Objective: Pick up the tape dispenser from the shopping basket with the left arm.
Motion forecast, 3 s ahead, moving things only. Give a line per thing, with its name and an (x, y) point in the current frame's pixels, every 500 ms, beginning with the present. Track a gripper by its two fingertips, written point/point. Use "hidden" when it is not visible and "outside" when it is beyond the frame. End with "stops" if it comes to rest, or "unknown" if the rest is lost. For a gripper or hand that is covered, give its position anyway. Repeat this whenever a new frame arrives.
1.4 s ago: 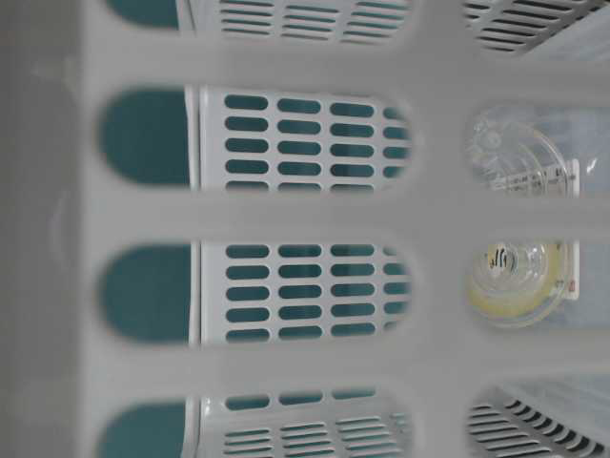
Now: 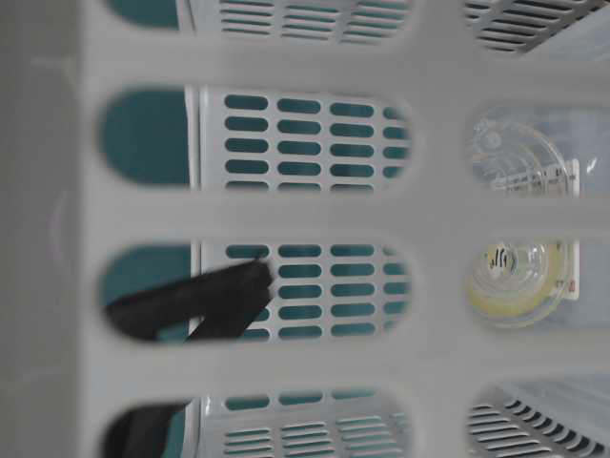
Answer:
clear tape dispenser with yellow tape: (510, 225) (510, 225) (488, 223) hidden hidden hidden hidden
robot gripper: (268, 262)/(272, 292) (447, 261)/(414, 309) (522, 261)/(479, 313) outside outside outside outside

